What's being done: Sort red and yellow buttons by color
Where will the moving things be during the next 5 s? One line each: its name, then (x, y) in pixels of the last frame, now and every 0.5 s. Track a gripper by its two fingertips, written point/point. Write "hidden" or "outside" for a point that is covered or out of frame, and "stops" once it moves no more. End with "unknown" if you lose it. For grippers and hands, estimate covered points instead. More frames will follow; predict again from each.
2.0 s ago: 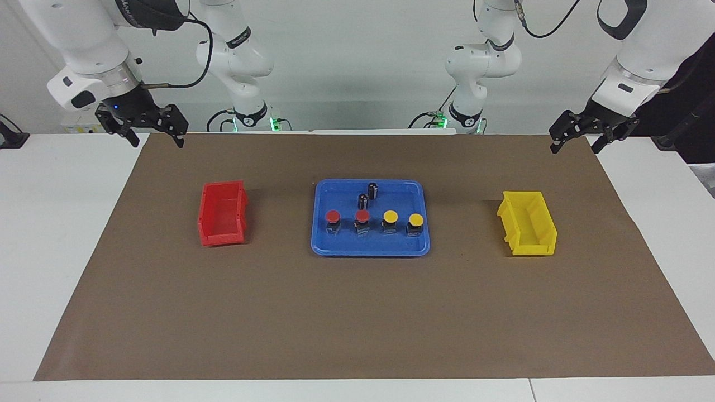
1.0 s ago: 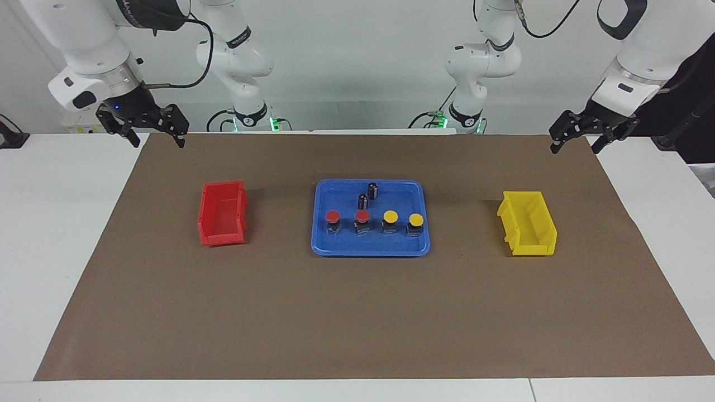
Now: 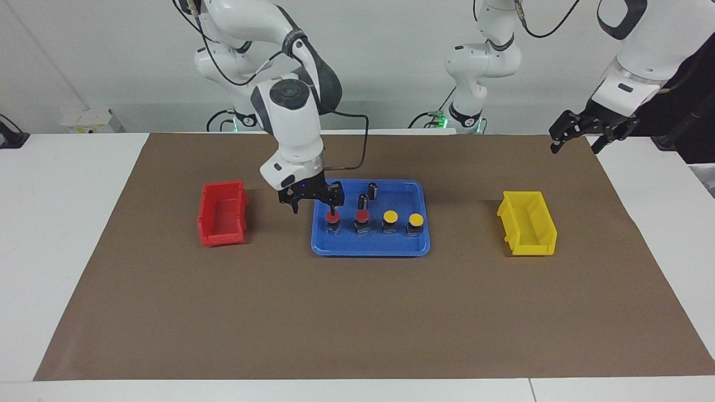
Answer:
red button: (333, 221) (333, 221) (333, 221) (332, 222) (308, 217) (243, 196) (217, 193) (222, 203) stops
yellow button: (414, 224) (414, 224) (414, 224) (414, 224) (414, 224) (414, 224) (414, 224) (414, 224) (420, 218) (482, 202) (535, 198)
robot's left gripper: (556, 150)/(595, 150) (557, 151)/(595, 151) (559, 153)/(597, 152) (558, 153)/(596, 153) (559, 157)/(597, 155) (441, 194)/(475, 193) (412, 222)/(438, 221) (404, 222)/(428, 220) (408, 226)/(421, 224) (472, 192)/(487, 191) (541, 194)/(555, 194)
robot's right gripper: (296, 212)/(330, 214) (310, 218)/(339, 219) (317, 221)/(341, 221) (328, 219)/(341, 218) (303, 212)/(317, 213) (216, 177)/(231, 177) (211, 190)/(225, 189) (216, 201)/(229, 200) (212, 202)/(233, 200) (195, 184)/(228, 179) (301, 193)/(336, 194)

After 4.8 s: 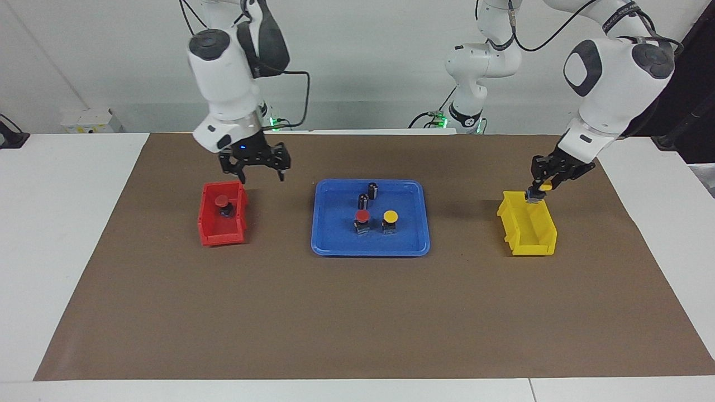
red button: (362, 221) (362, 221) (362, 221) (362, 221) (348, 220) (256, 204) (219, 204) (222, 216) stops
yellow button: (537, 192) (532, 205) (526, 207) stops
yellow button: (390, 221) (390, 221) (390, 221) (390, 221) (390, 221) (390, 221) (390, 221) (390, 221) (391, 222) (404, 221) (471, 225)
robot's left gripper: (537, 187)/(552, 187) (533, 201)/(546, 201) (525, 205)/(538, 204) (520, 208)/(532, 207) (525, 200)/(549, 199) (508, 177)/(544, 178) (402, 218)/(434, 217) (382, 220)/(413, 218) (384, 226)/(399, 224) (389, 224)/(401, 221) (504, 227)/(519, 224)
robot's right gripper: (245, 182)/(281, 180) (341, 213)/(374, 216) (349, 223)/(375, 225) (350, 220)/(370, 222) (350, 222)/(363, 223) (232, 192)/(248, 192) (209, 205)/(224, 204) (211, 215)/(225, 214) (206, 216)/(232, 214) (174, 175)/(210, 173) (142, 118)/(183, 117)

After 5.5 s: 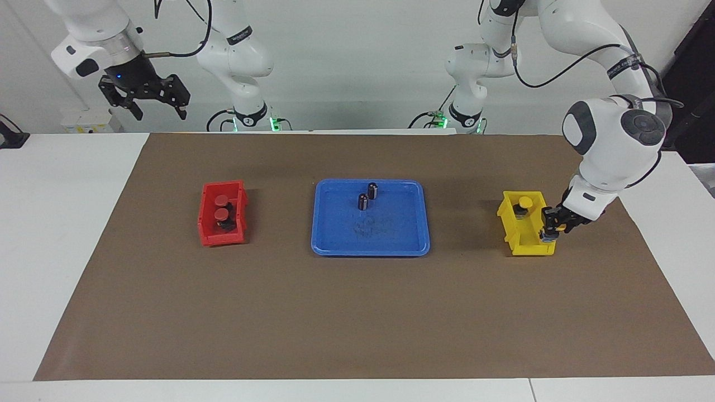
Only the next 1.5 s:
yellow button: (551, 232) (536, 232) stops
robot's left gripper: (550, 233)/(565, 231) (535, 232)/(549, 231) (531, 237)/(545, 236) (528, 237)/(550, 235)

